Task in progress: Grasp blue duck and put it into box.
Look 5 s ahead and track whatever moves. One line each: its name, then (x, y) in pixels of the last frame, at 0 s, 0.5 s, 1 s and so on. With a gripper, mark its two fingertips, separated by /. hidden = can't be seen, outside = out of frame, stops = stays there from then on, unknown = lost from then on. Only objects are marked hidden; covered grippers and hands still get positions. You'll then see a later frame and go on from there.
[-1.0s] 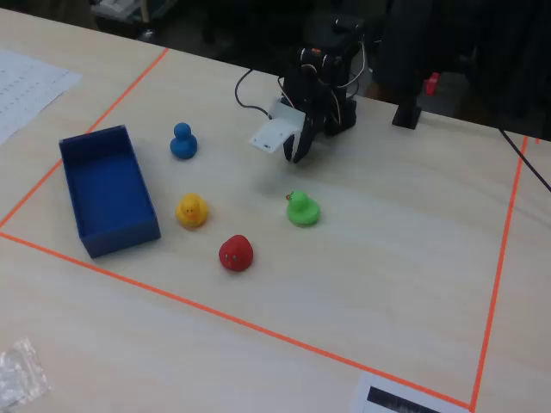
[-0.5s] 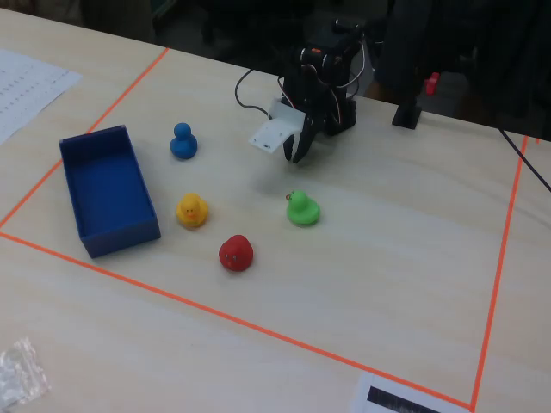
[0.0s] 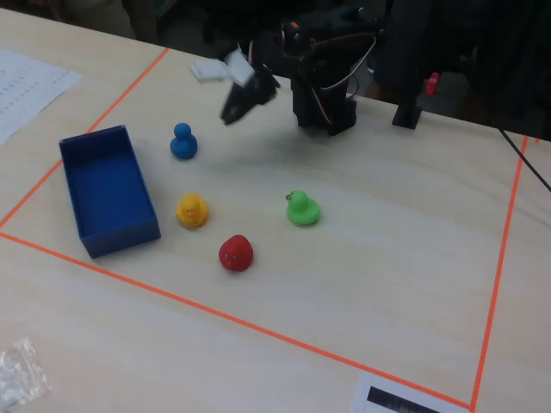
blue rubber duck: (183, 142) (183, 142) (183, 142) (183, 142) (183, 142) (184, 142) (180, 137) (169, 125) (158, 113) (146, 110) (102, 161)
gripper: (222, 123)/(223, 125) (175, 76)/(171, 88) (177, 104)/(175, 127) (162, 114)/(160, 136) (166, 122)/(165, 145) (170, 132)/(169, 156) (175, 140)/(176, 165) (179, 143)/(180, 159) (161, 128)/(160, 132) (139, 120)/(139, 122) (95, 168)/(95, 171)

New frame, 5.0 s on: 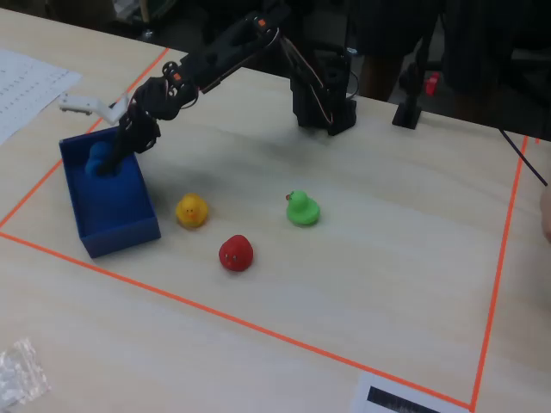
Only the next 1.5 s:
blue rubber duck: (102, 161) (98, 191) stops
gripper: (95, 168)/(95, 171) (97, 167)/(94, 187) (228, 154)/(230, 156) (286, 170)/(286, 170)

